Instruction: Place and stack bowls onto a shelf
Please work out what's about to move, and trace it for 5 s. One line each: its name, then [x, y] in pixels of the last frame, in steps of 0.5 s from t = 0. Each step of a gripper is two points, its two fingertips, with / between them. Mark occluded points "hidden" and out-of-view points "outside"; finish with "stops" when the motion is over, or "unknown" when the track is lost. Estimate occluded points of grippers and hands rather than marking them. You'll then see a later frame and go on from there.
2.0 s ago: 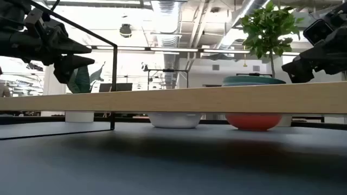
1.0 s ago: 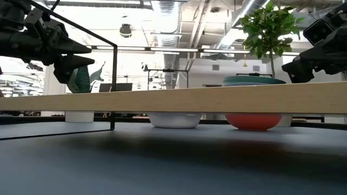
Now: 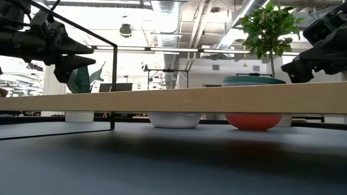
teal bowl: [254, 92] [254, 92] [254, 92] [254, 92] [254, 92] [254, 92] [254, 92] [254, 92] [253, 92] [251, 88] [246, 72]
robot's left gripper: [94, 63]/[93, 55] [95, 62]/[95, 52] [92, 22]/[89, 10] [102, 21]/[100, 10] [112, 11]/outside [114, 13]/[113, 2] [115, 20]/[114, 9] [114, 21]/[114, 9] [114, 23]/[115, 12] stops
robot's right gripper: [290, 77]/[274, 85] [286, 78]/[271, 85] [280, 37]/[270, 58] [284, 1]/[273, 22] outside/[274, 13] [266, 46]/[270, 50] [246, 72]/[249, 75] [244, 88]/[246, 90] [246, 96]/[247, 97] [247, 97]/[247, 97] [247, 80]/[247, 80]

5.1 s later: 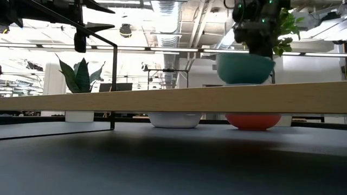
teal bowl: [245, 69] [212, 28] [176, 29] [146, 46] [130, 53] [124, 54] [117, 58] stops
robot's left gripper: [115, 24]/[115, 13] [115, 25]/[115, 13] [114, 30]/[115, 19] [113, 37]/[115, 27] [112, 42]/[115, 32] [112, 43]/[114, 33] stops
robot's right gripper: [245, 74]/[245, 74] [214, 45]/[214, 45] [180, 51]/[180, 52] [154, 68]/[155, 69] [141, 83]/[141, 83] [137, 81]/[138, 82] [141, 73]/[143, 80] [179, 25]/[183, 32] [246, 46]/[252, 48] [262, 92]/[270, 92] [256, 97]/[263, 98]

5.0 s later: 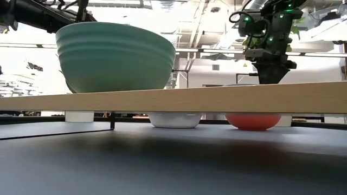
blue-gray bowl: [253, 100] [253, 100] [254, 99] [251, 88] [244, 69] [236, 51] hidden hidden hidden hidden hidden
red bowl: [253, 114] [253, 114] [254, 114] [256, 114] [258, 114] stops
robot's left gripper: [111, 44]/[114, 35] [111, 45]/[113, 35] [111, 44]/[113, 35] [111, 44]/[113, 35] [111, 44]/[113, 35] [111, 45]/[113, 35] [111, 45]/[113, 35] [112, 43]/[114, 33] [113, 39]/[114, 28] stops
robot's right gripper: [256, 97]/[263, 98] [261, 102]/[267, 103] [263, 102]/[266, 103] [264, 102]/[264, 102] [260, 87]/[260, 87] [247, 66]/[247, 66] [230, 42]/[230, 42] [209, 9]/[209, 10] outside outside outside

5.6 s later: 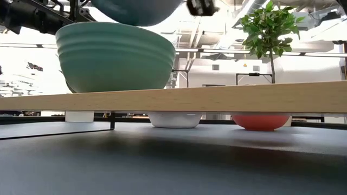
blue-gray bowl: [136, 0] [129, 19] [124, 40] [123, 53] [123, 53] [123, 53] [123, 50] [123, 47] stops
robot's left gripper: [110, 46]/[111, 34] [109, 48]/[111, 36] [109, 48]/[111, 36] [108, 50]/[110, 38] [108, 50]/[110, 39] [107, 52]/[110, 40] [106, 55]/[108, 44] stops
robot's right gripper: [161, 26]/[162, 27] [158, 58]/[159, 58] [156, 57]/[158, 59] [152, 51]/[159, 59] [150, 32]/[152, 36] [147, 42]/[147, 42] [145, 51]/[145, 52] [170, 52]/[171, 53] [224, 78]/[228, 78] [236, 83]/[243, 82] [239, 100]/[246, 99]

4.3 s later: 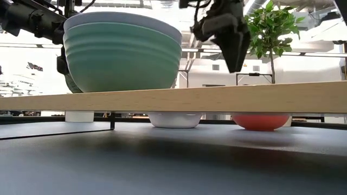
pink bowl: hidden hidden hidden hidden hidden hidden [254, 84] hidden hidden hidden [141, 2]
robot's right gripper: [230, 84]/[236, 81] [238, 93]/[245, 94] [236, 100]/[242, 100] [233, 99]/[238, 100] [241, 106]/[245, 106] [244, 107]/[245, 107] [242, 90]/[242, 91] [212, 36]/[212, 36] outside outside outside

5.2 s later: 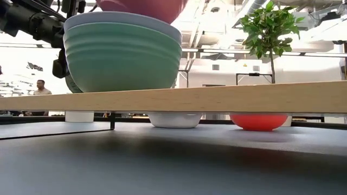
teal bowl: [122, 58] [122, 58] [129, 60] [141, 63] [140, 63] [140, 63] [140, 63] [140, 63] [140, 63] stops
blue-gray bowl: [123, 47] [123, 46] [130, 47] [141, 51] [140, 51] [140, 51] [140, 51] [140, 51] [140, 51] stops
pink bowl: [141, 2] [141, 14] [143, 18] [141, 23] [139, 24] [139, 24] [140, 25] [140, 27] [141, 37] stops
robot's right gripper: [178, 13]/[176, 12] [184, 32]/[182, 31] [184, 34]/[180, 33] [183, 30]/[169, 29] outside [168, 8]/[167, 8] [170, 36]/[169, 36] [163, 32]/[162, 31] [152, 50]/[151, 50] [163, 11]/[162, 10] [229, 46]/[229, 46]

